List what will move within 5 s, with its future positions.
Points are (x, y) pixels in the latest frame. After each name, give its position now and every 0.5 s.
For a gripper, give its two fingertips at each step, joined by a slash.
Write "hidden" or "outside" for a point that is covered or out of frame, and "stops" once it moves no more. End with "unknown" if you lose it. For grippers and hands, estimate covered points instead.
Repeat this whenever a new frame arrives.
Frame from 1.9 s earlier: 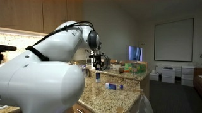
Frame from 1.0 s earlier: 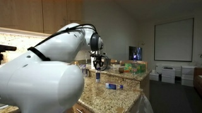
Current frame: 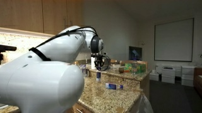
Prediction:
clear water bottle with blue cap: (99, 75) (109, 69) (120, 63) (133, 68) (147, 83) (146, 104) hidden (140, 109) (138, 110) (135, 112) hidden
gripper: (101, 70)/(98, 70) (108, 64)/(105, 64) (120, 55)/(117, 55) (137, 58)/(134, 58) (149, 73)/(145, 72) (150, 96)/(147, 93) (148, 112)/(145, 107) (147, 101)/(145, 97) (138, 103)/(137, 98) (137, 111)/(136, 106) outside/(134, 112)

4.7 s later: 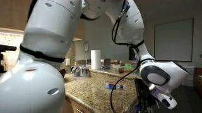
gripper: outside/(137, 109) outside outside/(140, 109) (137, 87)/(133, 79) (124, 78)/(119, 74) (124, 85)/(121, 80) (118, 88)/(118, 85) (122, 89)/(122, 85) (123, 90)/(123, 85) (122, 86)/(122, 82) (117, 87)/(118, 84)

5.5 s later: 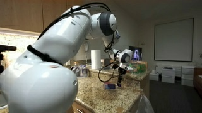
gripper: (118, 86)/(118, 84) (118, 86)/(118, 85) (118, 86)/(118, 85) (117, 86)/(118, 84) (118, 82)/(118, 79) (117, 76)/(114, 73) (120, 80)/(114, 77) (118, 82)/(112, 80) (120, 89)/(112, 86) (119, 88)/(111, 84) (115, 87)/(107, 83)

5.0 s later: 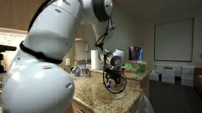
clear water bottle with blue cap: (112, 84) (112, 84) (112, 84) (112, 84) (112, 84) (112, 84) (114, 84) (115, 85) (116, 85) (118, 85) (120, 86)
gripper: (115, 87)/(107, 83) (114, 87)/(106, 84) (114, 88)/(106, 85) (113, 88)/(109, 86) (110, 87)/(107, 85) (116, 86)/(113, 85) (115, 81)/(112, 82) (117, 79)/(113, 80) (118, 78)/(114, 79) (120, 79)/(116, 81) (122, 73)/(119, 74)

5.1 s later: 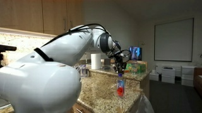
gripper: (123, 74)/(120, 75) (125, 77)/(122, 78) (129, 73)/(122, 74) (133, 62)/(125, 63) (134, 57)/(126, 57) (132, 57)/(125, 56) (132, 57)/(126, 56) (136, 55)/(129, 55) (158, 50)/(151, 51) (194, 62)/(185, 62) outside

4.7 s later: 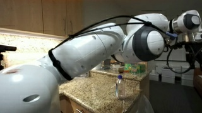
gripper: outside/(195, 70) outside outside/(201, 106) (194, 112)/(192, 106) outside outside outside outside outside outside outside

